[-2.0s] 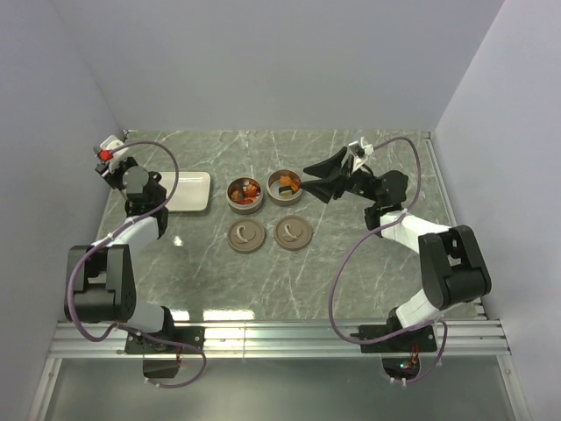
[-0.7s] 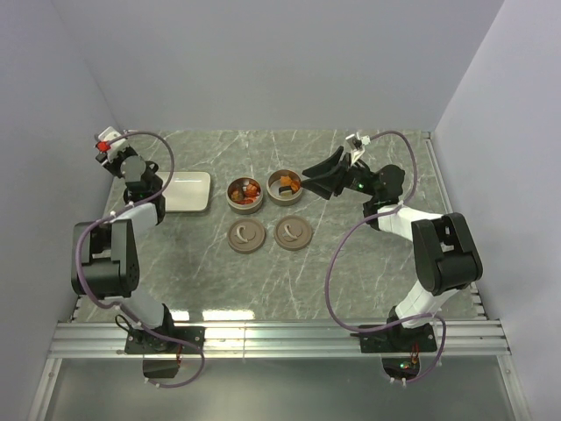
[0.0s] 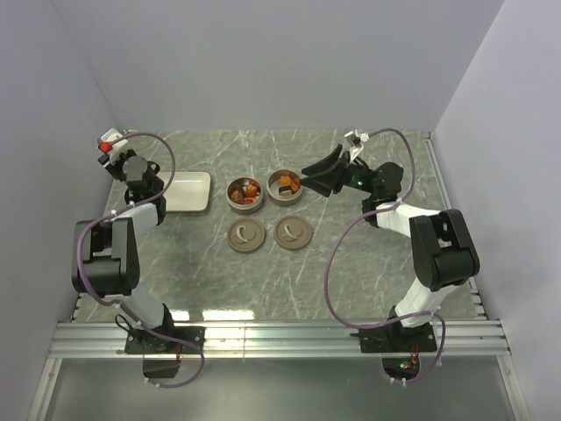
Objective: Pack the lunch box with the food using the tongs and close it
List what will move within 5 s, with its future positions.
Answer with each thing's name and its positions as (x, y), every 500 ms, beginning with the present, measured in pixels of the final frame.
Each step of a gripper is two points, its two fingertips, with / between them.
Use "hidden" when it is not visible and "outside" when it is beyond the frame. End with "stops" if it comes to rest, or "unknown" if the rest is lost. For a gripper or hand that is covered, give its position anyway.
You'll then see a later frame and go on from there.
metal tongs: (139, 177) (138, 178) (141, 176) (157, 170) (187, 160) (219, 162) (233, 167) (237, 168) (230, 166) (210, 166) (195, 181)
dark reddish-brown food piece: hidden hidden hidden hidden (201, 177) (229, 183) (241, 190) (243, 192) stops
robot's left gripper: (104, 156)/(112, 149) (102, 159)/(111, 152) (106, 157)/(111, 153) (123, 143)/(129, 139) (172, 123)/(179, 121) (213, 126)/(219, 126) (228, 134)/(235, 134) (229, 135)/(240, 135) (223, 121)/(234, 122) (184, 131)/(194, 130) (167, 145)/(177, 145)
robot's right gripper: (300, 180)/(302, 170) (299, 180)/(301, 171) (300, 181)/(301, 172) (300, 179)/(302, 169) (304, 176)/(308, 162) (304, 185)/(311, 169) (308, 188)/(316, 173) (309, 191)/(317, 176) (309, 191)/(318, 177) (307, 191)/(316, 177) (298, 178)/(304, 163)

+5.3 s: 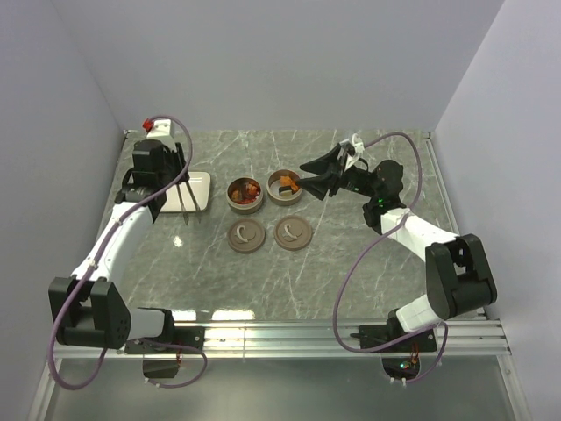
metal tongs: (185, 192) (153, 211) (136, 229) (132, 239) stops
robot's left gripper: (176, 166)/(186, 166) (140, 183)/(149, 181) (114, 198)/(123, 193) (109, 219)/(116, 214) (121, 220)/(128, 216) (117, 223)/(131, 215) (106, 224)/(127, 210) (99, 200)/(127, 184) (123, 168)/(154, 155) (174, 172)/(202, 164) (177, 168)/(205, 161)
robot's right gripper: (295, 181)/(300, 166) (297, 176)/(302, 160) (300, 159)/(303, 148) (304, 160)/(305, 152) (306, 163)/(308, 153) (306, 164)/(308, 154) (306, 164)/(308, 154) (306, 163)/(308, 153) (281, 175)/(288, 164) (276, 206)/(288, 199) (287, 223)/(299, 216)

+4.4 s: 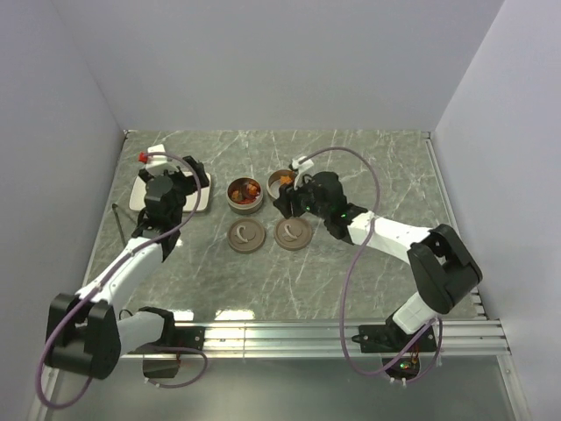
round brown lid: (293, 232) (293, 232) (293, 232) (294, 232) (298, 231) (304, 221) (297, 192) (288, 178) stops
robot's right gripper: (274, 202)/(286, 195) (286, 220)/(299, 213) (284, 226)/(296, 220) (288, 235)/(298, 229) (294, 232)/(297, 230) (307, 222)/(307, 222) (301, 185)/(301, 185) (290, 179)/(290, 179) stops

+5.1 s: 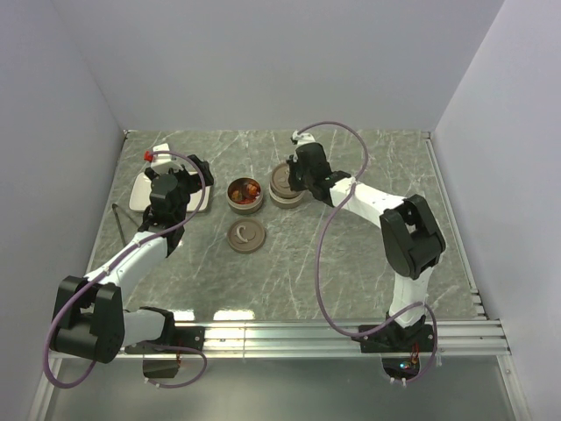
robot's left gripper: (178, 170)/(206, 162) (178, 170)/(206, 162) (178, 170)/(206, 162) (178, 170)/(206, 162) (178, 170)/(206, 162) (191, 173)/(219, 166) (216, 205)/(243, 200) (222, 230)/(247, 225) (229, 230)/(251, 226) (235, 232)/(253, 231) (241, 230)/(258, 229)
robot's right gripper: (290, 180)/(290, 180) (290, 181)/(290, 181) (288, 186)/(288, 186) (289, 186)/(289, 186) (282, 187)/(293, 185) (295, 172)/(311, 168) (315, 191)/(332, 188) (323, 193)/(339, 190) stops

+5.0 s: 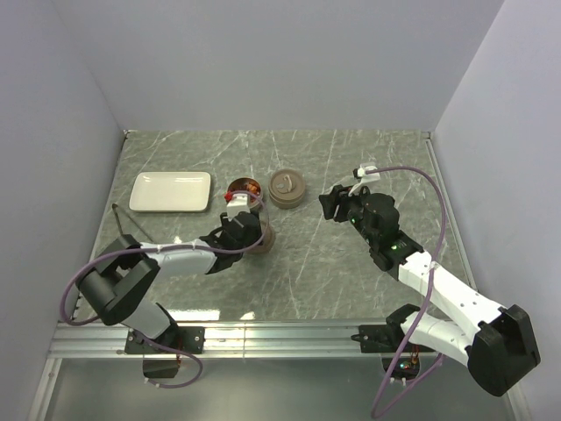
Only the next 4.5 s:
round brown lid: (257, 237) (258, 238) (251, 217) (238, 186) (242, 184) (244, 186) stops
robot's left gripper: (242, 230)/(258, 229) (252, 230)/(253, 230) (250, 207)/(251, 207) (233, 173)/(234, 173) (236, 182)/(237, 182) (239, 180)/(240, 180) (245, 184)/(245, 184) (246, 183)/(247, 184) (233, 186)/(255, 189) (196, 172)/(228, 167)
robot's right gripper: (320, 195)/(336, 192) (320, 195)/(336, 192) (320, 197)/(336, 193) (320, 196)/(336, 193) (320, 197)/(336, 193) (320, 197)/(336, 194) (320, 197)/(336, 194) (320, 197)/(335, 194) (320, 197)/(336, 194) (334, 194)/(352, 192)

